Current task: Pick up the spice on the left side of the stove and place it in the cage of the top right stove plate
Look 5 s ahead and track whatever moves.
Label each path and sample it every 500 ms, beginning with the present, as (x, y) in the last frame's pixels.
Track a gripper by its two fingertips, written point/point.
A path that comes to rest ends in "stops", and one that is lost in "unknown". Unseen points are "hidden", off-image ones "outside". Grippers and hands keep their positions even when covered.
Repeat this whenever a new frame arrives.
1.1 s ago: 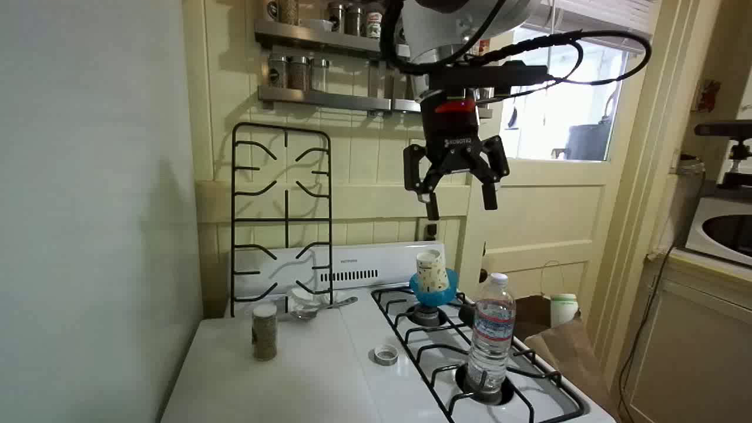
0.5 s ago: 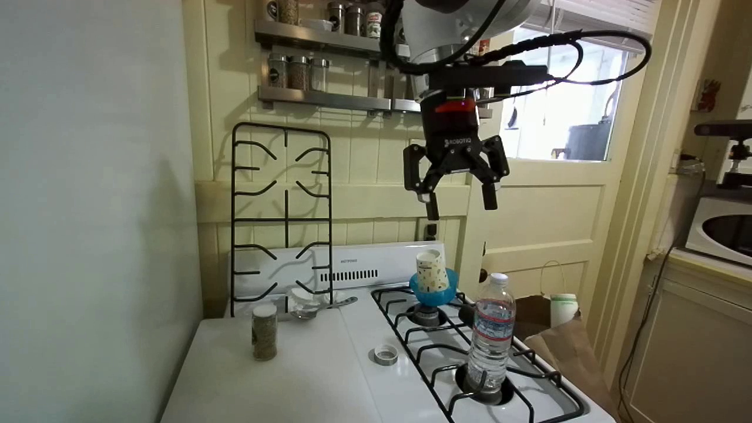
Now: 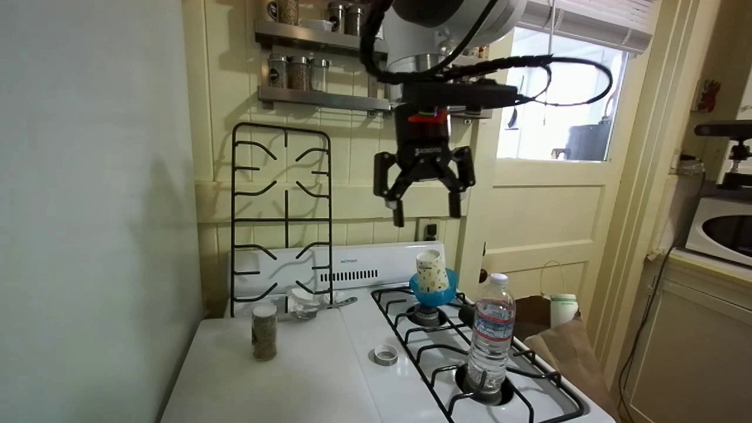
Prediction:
glass spice jar: (264, 333) (264, 333) (264, 333) (264, 333) (264, 333) (264, 333) (265, 321) (313, 266) (367, 264) (401, 275) (432, 284)
gripper: (452, 217)/(401, 226) (351, 254)/(300, 261) (337, 258)/(287, 264) (305, 284)/(258, 285) (291, 302)/(242, 306) (279, 312)/(240, 317) (272, 314)/(247, 318) (323, 249)/(300, 252) (393, 249)/(370, 248) (394, 262)/(372, 258) (445, 271)/(424, 269)

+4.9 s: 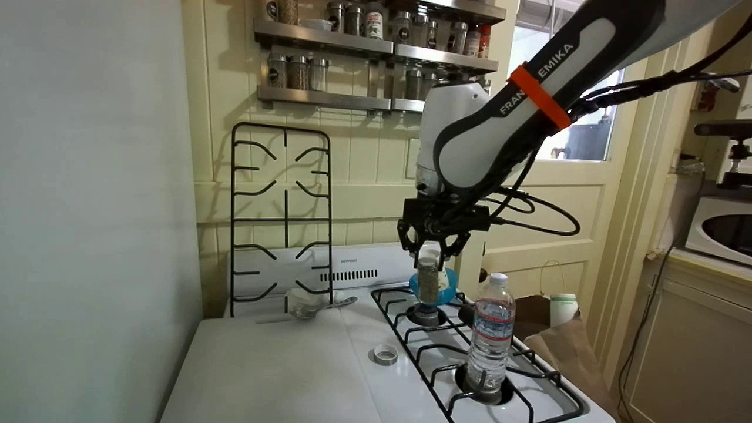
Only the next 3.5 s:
glass spice jar: (429, 281) (438, 293) (441, 302) (436, 305) (436, 311) (436, 318) stops
gripper: (437, 268)/(416, 266) (448, 280)/(427, 278) (450, 289)/(429, 286) (444, 293)/(423, 290) (444, 301)/(424, 298) (445, 308)/(424, 305) (452, 300)/(412, 295) (436, 255)/(395, 249)

